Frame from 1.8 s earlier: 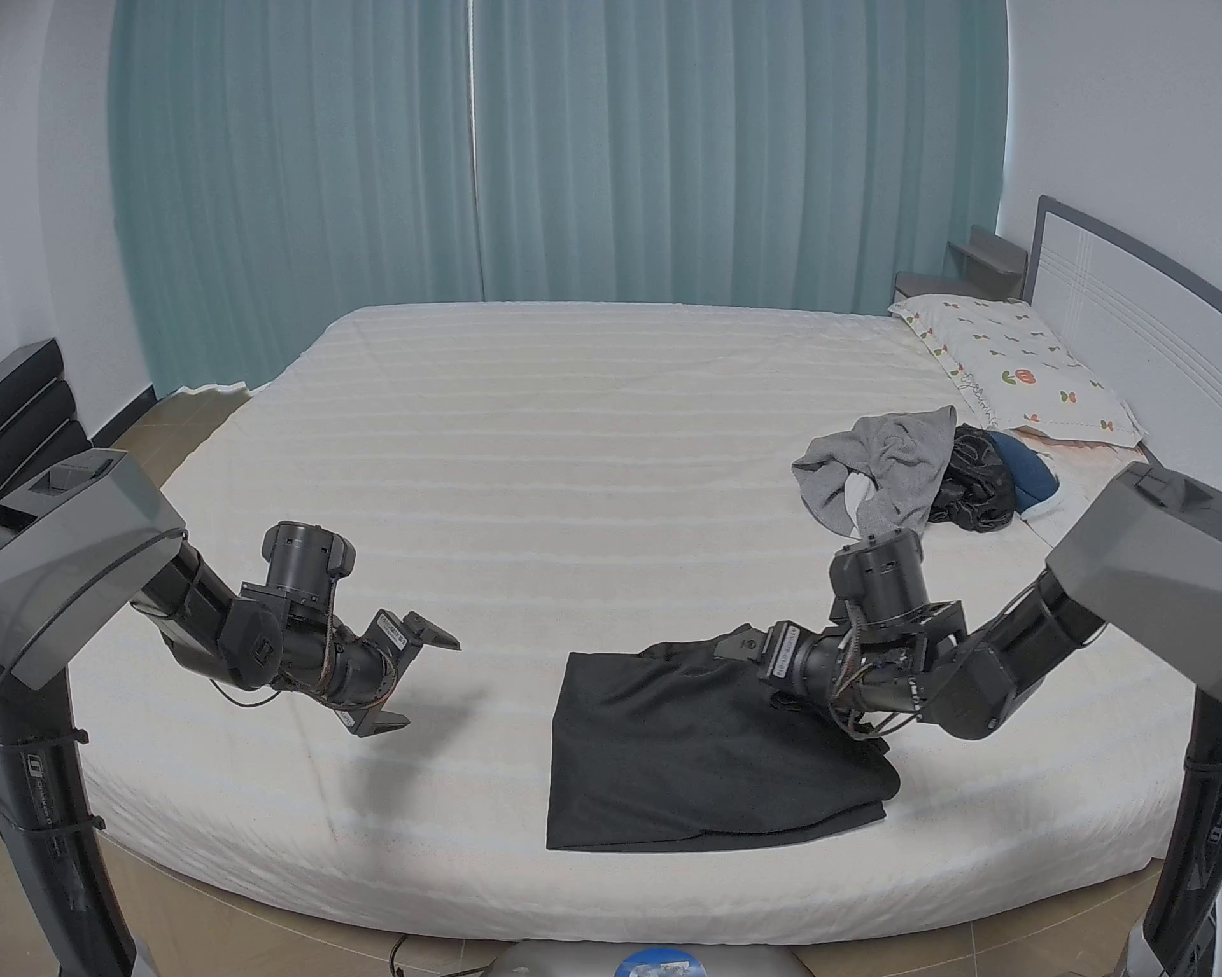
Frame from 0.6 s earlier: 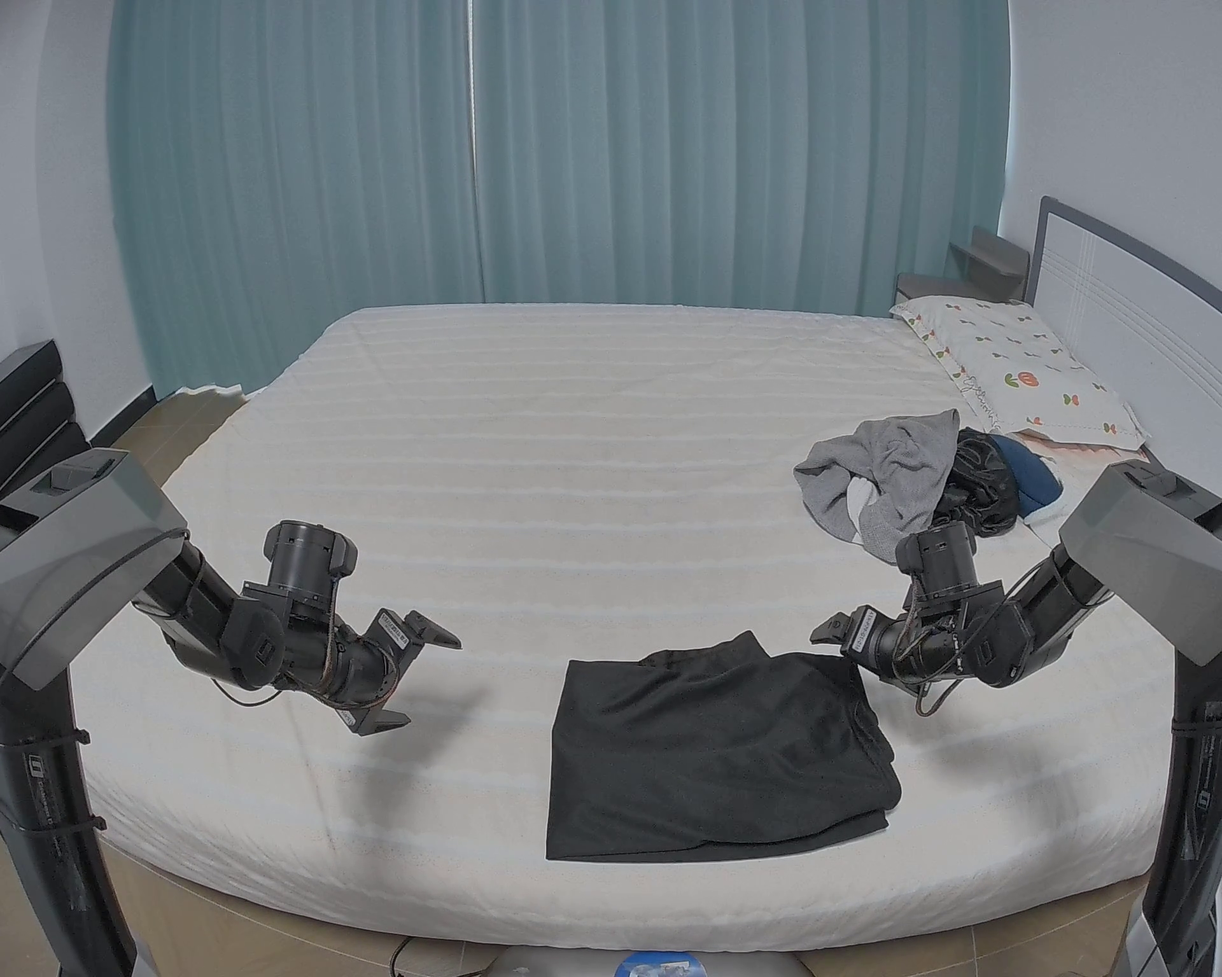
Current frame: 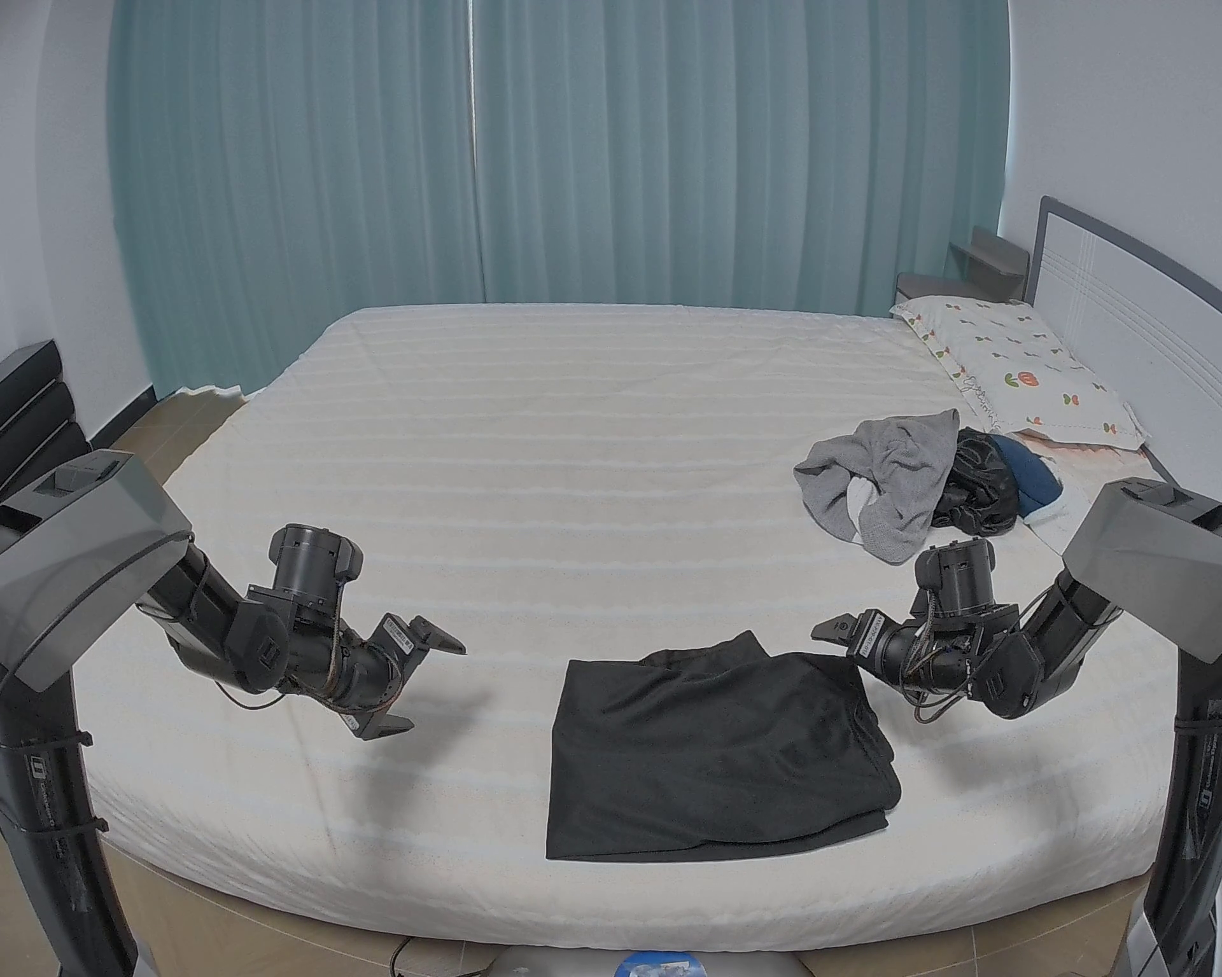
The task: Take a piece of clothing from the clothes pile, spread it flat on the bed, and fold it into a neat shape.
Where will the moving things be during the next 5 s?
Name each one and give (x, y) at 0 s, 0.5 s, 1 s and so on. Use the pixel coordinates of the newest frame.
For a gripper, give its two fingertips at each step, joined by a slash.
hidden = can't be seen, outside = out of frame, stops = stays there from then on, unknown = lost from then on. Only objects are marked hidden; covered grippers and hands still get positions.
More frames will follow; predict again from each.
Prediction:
black garment: (714, 752) (714, 748) (677, 740) (639, 732) (616, 728) stops
robot's left gripper: (413, 723)/(463, 652) (415, 724)/(466, 654) (427, 721)/(479, 650) (441, 691)/(494, 621) (449, 664)/(511, 612) (485, 650)/(494, 642) (474, 649)/(477, 646) (472, 649)/(476, 646) (472, 653)/(476, 650) (443, 674)/(500, 622) (420, 683)/(473, 624)
robot's right gripper: (818, 625)/(878, 665) (816, 621)/(876, 661) (812, 617)/(872, 657) (805, 609)/(865, 649) (757, 613)/(821, 649) (732, 616)/(797, 651) (741, 635)/(759, 643) (758, 624)/(761, 626) (767, 627)/(770, 628) (741, 624)/(805, 658) (736, 720)/(804, 740)

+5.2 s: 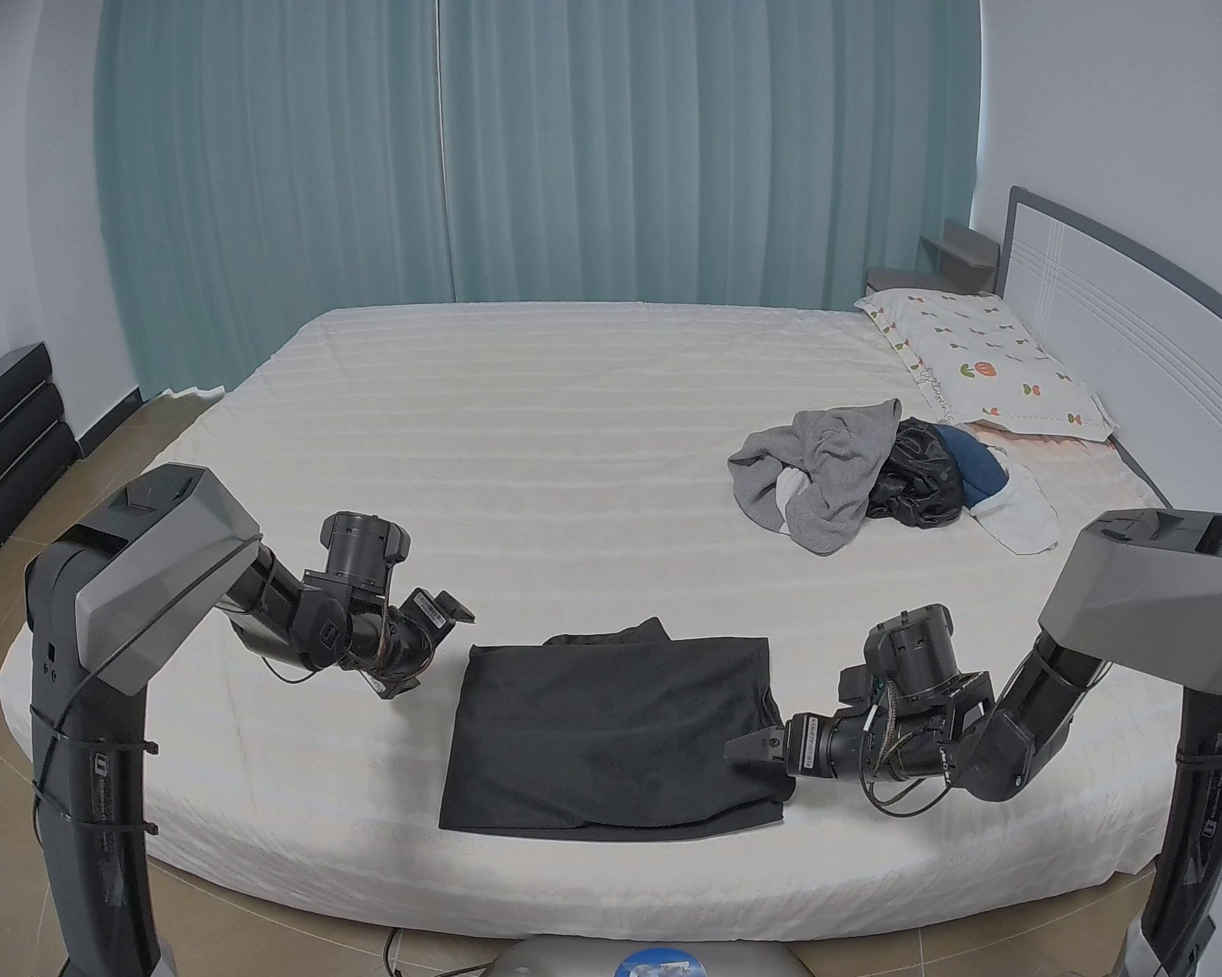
robot's left gripper: (416, 679)/(468, 619) (415, 678)/(467, 618) (415, 678)/(468, 618) (416, 680)/(470, 620) (427, 682)/(482, 623) (429, 683)/(484, 624) (428, 682)/(483, 623) (427, 684)/(482, 625) (431, 686)/(487, 627) stops
robot's right gripper: (735, 741)/(801, 753) (790, 764)/(794, 764) (798, 781)/(802, 781) (760, 733)/(829, 743) (734, 626)/(795, 658) (712, 615)/(772, 651) (719, 622)/(761, 646) (755, 628)/(759, 630) (767, 625)/(770, 627) (768, 632)/(774, 635) (753, 610)/(811, 652)

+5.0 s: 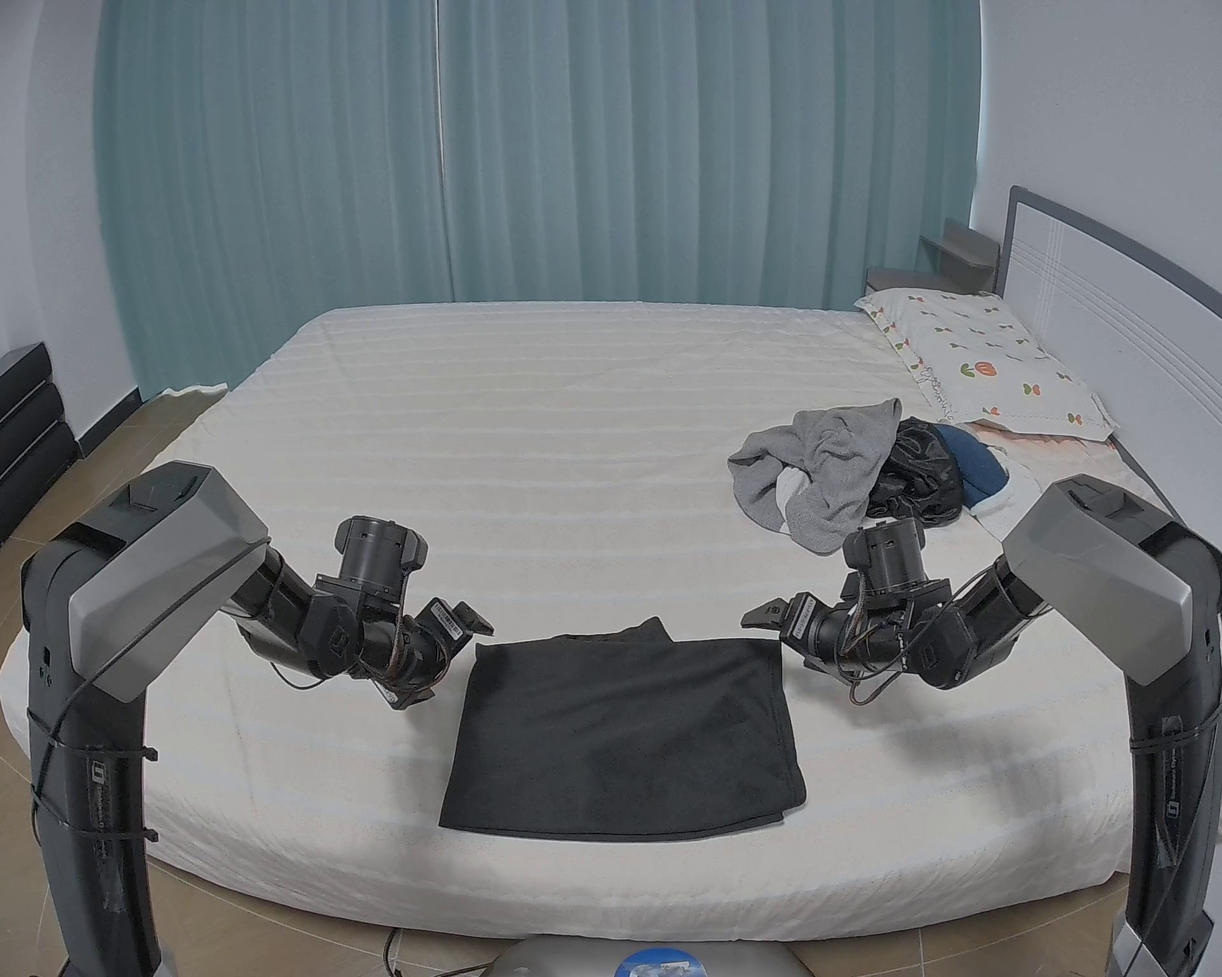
robot's left gripper: (433, 692)/(490, 634) (449, 707)/(514, 664) (466, 731)/(537, 697) (458, 727)/(528, 693) (489, 715)/(493, 713) (485, 701)/(489, 699) (481, 697)/(485, 695) (480, 696)/(485, 694) (480, 697)/(484, 694) (482, 699)/(486, 696) (493, 710)/(497, 708)
robot's right gripper: (753, 610)/(811, 652) (824, 593)/(862, 653) (843, 616)/(875, 680) (844, 620)/(875, 684) (843, 623)/(875, 686) (844, 623)/(876, 687) (842, 628)/(873, 692) (841, 632)/(873, 695) stops

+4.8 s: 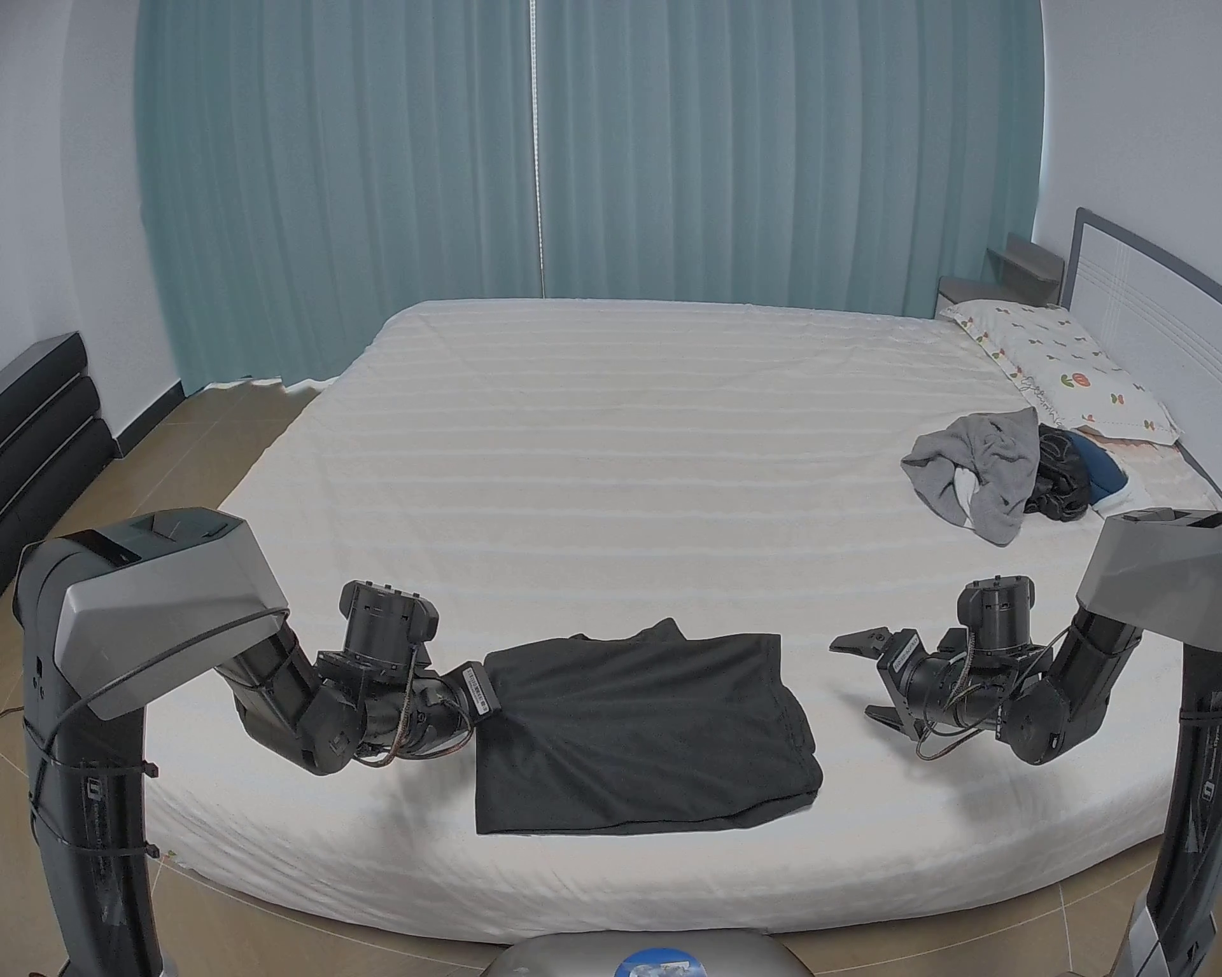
robot's left gripper: (489, 708)/(493, 706) (489, 714)/(507, 705) (463, 718)/(530, 675) (421, 693)/(484, 641) (296, 576)/(353, 499) (98, 558)/(142, 488) outside outside outside/(54, 787) (21, 797)/(94, 820) (35, 800)/(112, 832)
robot's right gripper: (836, 637)/(869, 700) (826, 641)/(860, 702) (811, 659)/(850, 716) (800, 671)/(848, 718) (931, 605)/(992, 627) (1081, 690)/(1134, 677) (1154, 804)/(1213, 754) (1190, 786)/outside (1172, 796)/outside (1166, 803)/outside (1152, 818)/(1212, 779)

